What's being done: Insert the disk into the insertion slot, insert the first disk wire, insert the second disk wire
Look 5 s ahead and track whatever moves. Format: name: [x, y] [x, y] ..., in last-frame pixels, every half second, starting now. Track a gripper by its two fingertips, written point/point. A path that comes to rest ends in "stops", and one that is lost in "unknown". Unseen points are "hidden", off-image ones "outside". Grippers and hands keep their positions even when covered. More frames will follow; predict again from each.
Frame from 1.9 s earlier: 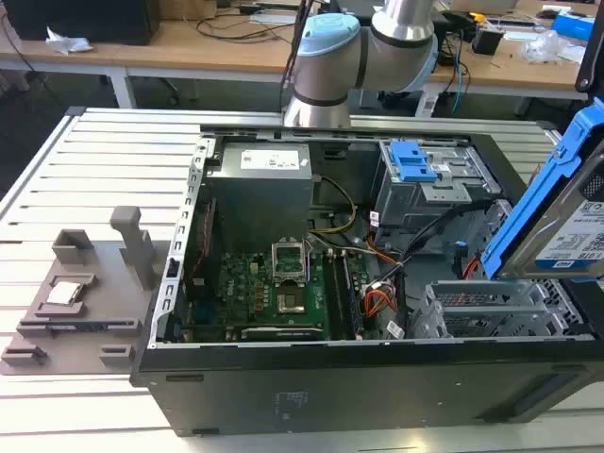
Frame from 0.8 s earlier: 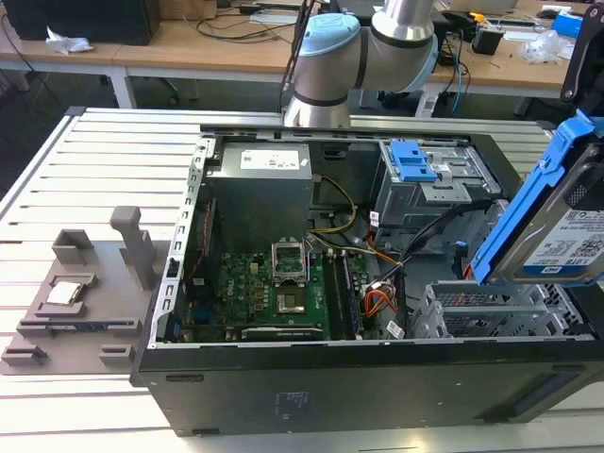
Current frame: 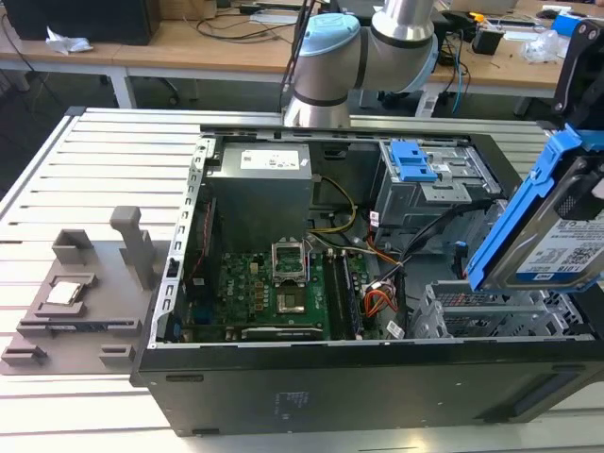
hard disk in blue caddy: [574, 215] [571, 219] [567, 223] [564, 228] [558, 233] [545, 235] [536, 237] [528, 242] [523, 249] [519, 255] [516, 259]
gripper: [555, 183]/[575, 207] [552, 187]/[571, 211] [550, 190]/[569, 214] [545, 197]/[563, 222] [539, 204]/[557, 229] [526, 207]/[542, 231] [514, 207]/[529, 230] [506, 213]/[521, 236] [501, 221]/[515, 244] [498, 226]/[511, 249] [495, 231]/[507, 254]

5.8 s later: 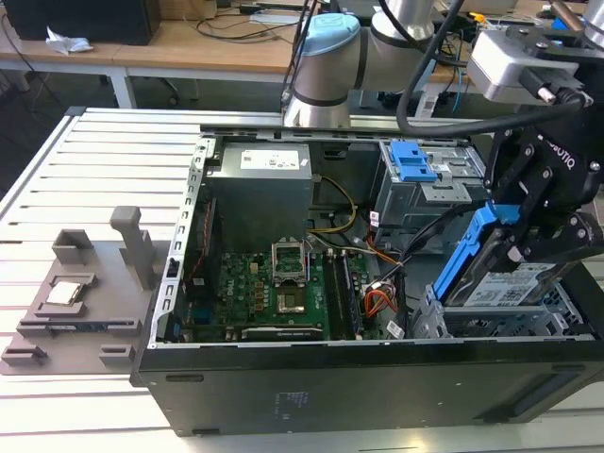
hard disk in blue caddy: [512, 266] [509, 269] [494, 291] [469, 328] stops
gripper: [490, 239]/[502, 262] [488, 242]/[500, 265] [488, 242]/[500, 265] [486, 239]/[502, 268] [492, 253]/[494, 256] [493, 255]/[493, 255] [501, 255]/[502, 255] [509, 255]/[509, 256] [510, 258]/[510, 258] [508, 263]/[509, 264] [508, 269]/[508, 269]

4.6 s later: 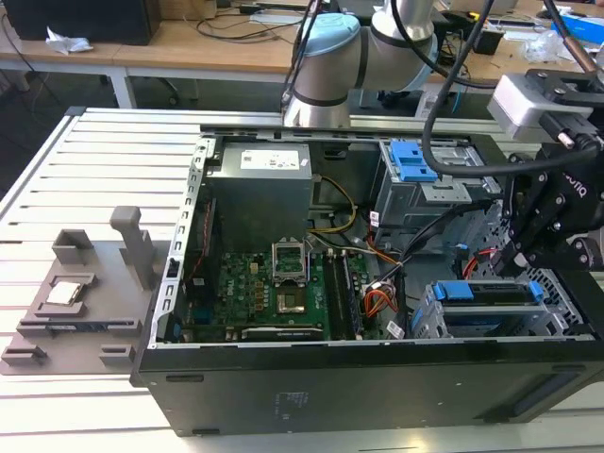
gripper: [508, 264]/[508, 264] [508, 270]/[508, 270] [512, 271]/[512, 271] [512, 271]/[512, 271] [512, 271]/[512, 271] [508, 264]/[517, 279] [503, 249]/[514, 270] [502, 239]/[514, 259] [513, 238]/[525, 257] [522, 239]/[536, 258] [523, 236]/[536, 255]

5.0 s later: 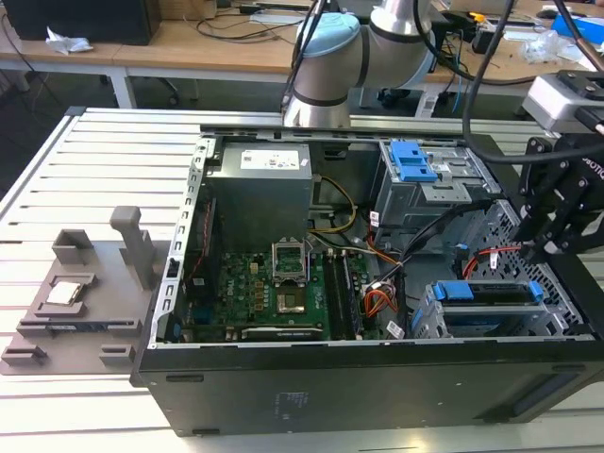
red and orange power cable with black connector: [494, 254] [494, 254] [494, 254] [494, 254] [495, 253] [496, 253] [497, 252] [496, 255] [495, 260] [495, 263] [495, 266]
gripper: [523, 236]/[536, 255] [521, 236]/[536, 254] [525, 238]/[541, 256] [526, 239]/[540, 256] [531, 245]/[535, 250] [531, 245]/[535, 250] [533, 243]/[537, 248] [532, 250]/[537, 255] [532, 256]/[537, 261] [532, 262]/[536, 267] [532, 267]/[536, 272]

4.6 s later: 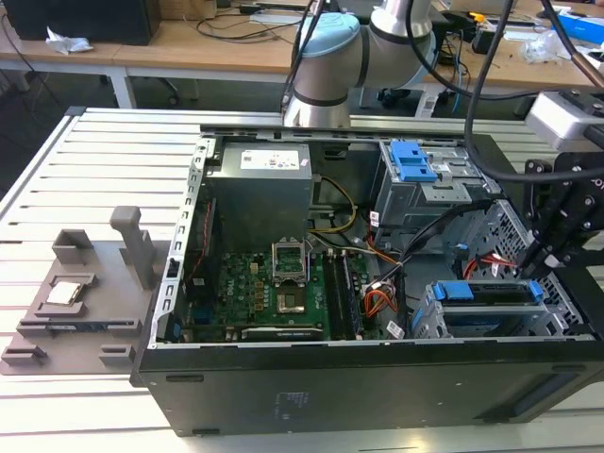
gripper: [532, 263]/[536, 268] [532, 268]/[536, 273] [531, 273]/[536, 278] [529, 272]/[533, 278] [514, 273]/[517, 278] [508, 271]/[511, 276] stops

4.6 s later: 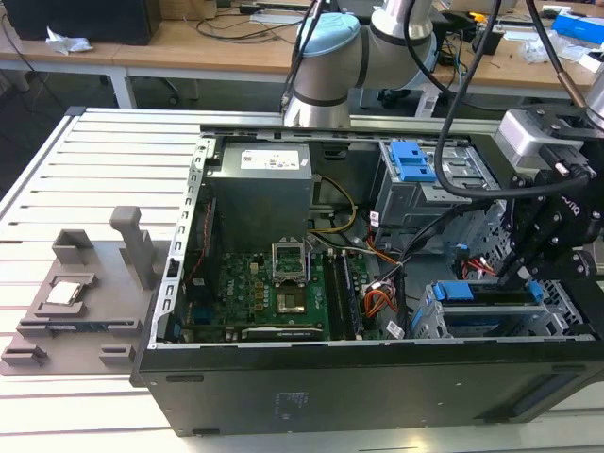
gripper: [510, 273]/[513, 278] [508, 276]/[511, 281] [508, 277]/[510, 283] [506, 275]/[512, 286] [511, 268]/[517, 279] [518, 265]/[519, 266] [523, 258]/[523, 258] [523, 258]/[523, 258] [523, 258]/[523, 258] [520, 258]/[520, 258] [505, 258]/[505, 259]

